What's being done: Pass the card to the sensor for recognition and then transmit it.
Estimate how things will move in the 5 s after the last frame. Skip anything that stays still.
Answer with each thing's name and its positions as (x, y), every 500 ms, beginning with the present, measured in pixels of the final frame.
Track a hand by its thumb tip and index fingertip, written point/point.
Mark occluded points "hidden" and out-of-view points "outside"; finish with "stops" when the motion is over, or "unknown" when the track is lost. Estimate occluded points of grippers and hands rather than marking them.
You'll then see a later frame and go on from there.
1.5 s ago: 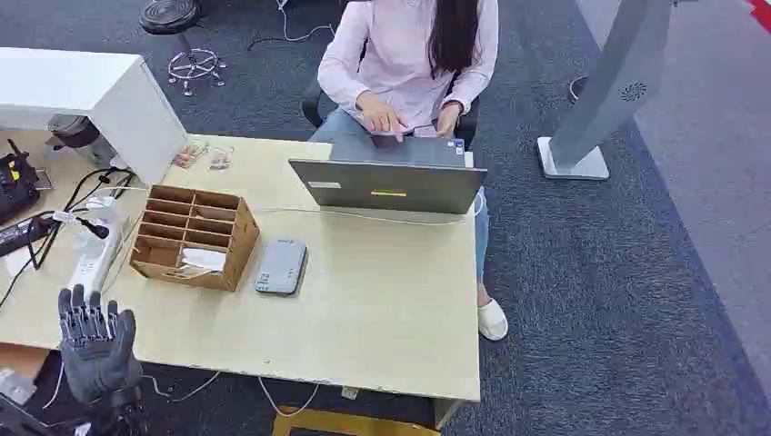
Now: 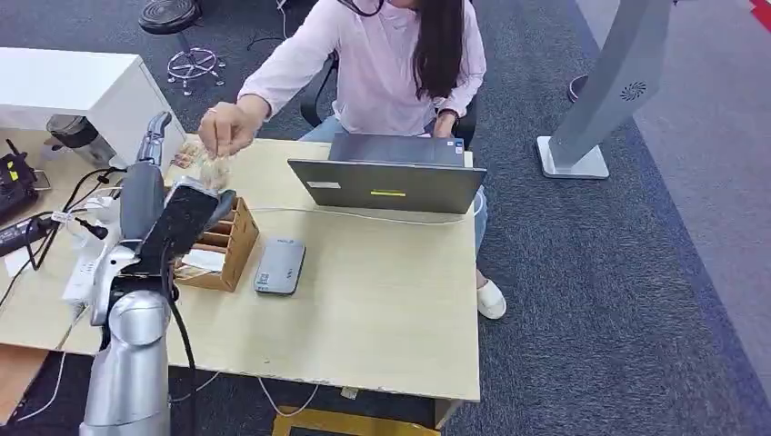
printed picture card: (214, 172) (201, 173) (187, 173) (181, 167) (176, 159) hidden hidden hidden hidden (280, 243) (270, 251)
robot hand: (230, 195)/(166, 114) (217, 197)/(166, 112) (204, 200)/(165, 109) (190, 182)/(168, 123) (176, 159)/(171, 142) (216, 174)/(213, 161) (271, 202)/(271, 190) (300, 225)/(302, 213) (294, 237)/(293, 224) (276, 244)/(278, 229) (266, 252)/(268, 238)
human hand on the left: (229, 152)/(220, 155) (213, 157)/(205, 159) (197, 163)/(189, 163) (190, 163)/(182, 161) (184, 161)/(178, 157) (245, 169)/(237, 168) (269, 174)/(261, 173) stops
human hand on the right: (435, 134)/(438, 140) (433, 134)/(436, 140) (432, 134)/(434, 140) (431, 134)/(433, 140) (430, 134)/(432, 140) (428, 135)/(431, 141) (425, 134)/(427, 140) stops

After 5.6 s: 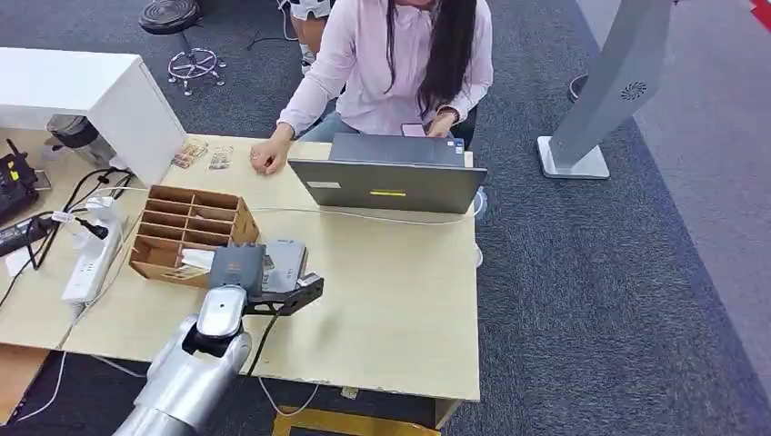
printed picture card: (264, 263) (264, 259) (249, 188) (241, 133) (242, 114) hidden (275, 190) stops
robot hand: (258, 263)/(261, 249) (258, 260)/(261, 247) (244, 188)/(245, 174) (237, 134)/(235, 116) (250, 131)/(248, 99) (280, 169)/(280, 101) (291, 224)/(283, 144) (261, 274)/(247, 199) (228, 290)/(211, 217) (205, 296)/(185, 225) (182, 305)/(159, 238)
human hand on the left: (269, 171)/(260, 170) (269, 171)/(260, 170) (266, 168)/(256, 170) (255, 143)/(247, 151) (250, 120)/(248, 128) (265, 141)/(258, 145) (275, 165)/(264, 167) (330, 122)/(329, 118) (391, 38)/(398, 32) (397, 5)/(402, 1) (377, 4)/(381, 0)

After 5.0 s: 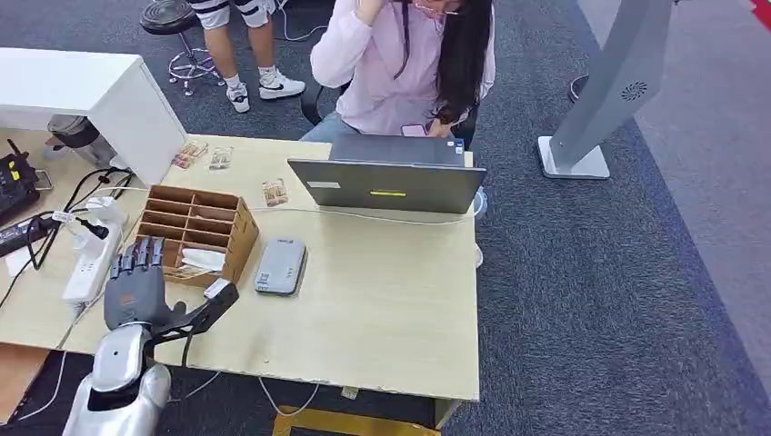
printed picture card: (189, 272) (189, 272) (189, 272) (189, 272) (189, 272) (189, 272) (189, 272) (189, 272) (192, 269) (196, 261) (205, 235)
robot hand: (182, 305)/(159, 238) (181, 303)/(158, 236) (182, 293)/(158, 228) (186, 289)/(162, 224) (190, 288)/(168, 222) (195, 287)/(173, 220) (191, 291)/(170, 226) (186, 285)/(169, 240) (182, 275)/(172, 251) (180, 263)/(177, 251) (188, 235)/(185, 221)
human hand on the left: (377, 4)/(381, 0) (329, 100)/(324, 104) (287, 157)/(279, 160) (288, 157)/(282, 160) (287, 157)/(281, 160) (287, 157)/(281, 160) (287, 157)/(281, 160) (287, 157)/(281, 160) (287, 157)/(281, 160) (288, 156)/(282, 160) (282, 155)/(278, 161)

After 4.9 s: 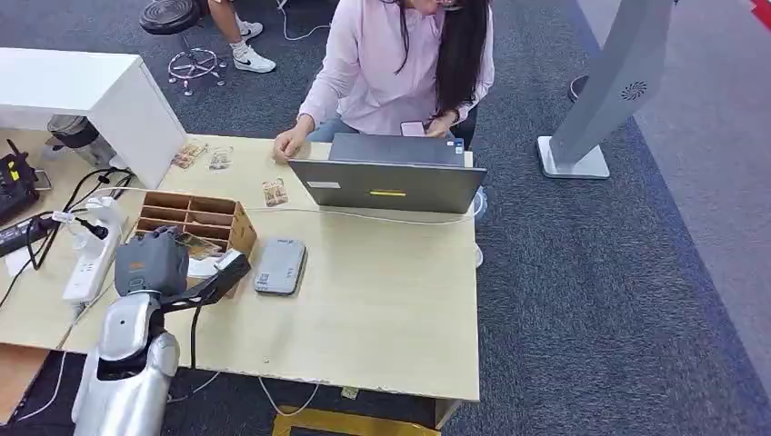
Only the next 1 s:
printed picture card: (199, 246) (229, 191) (184, 141)
robot hand: (183, 246)/(179, 232) (208, 193)/(206, 177) (171, 141)/(165, 123)
human hand on the left: (288, 155)/(282, 159) (257, 155)/(261, 169) (202, 140)/(201, 153)

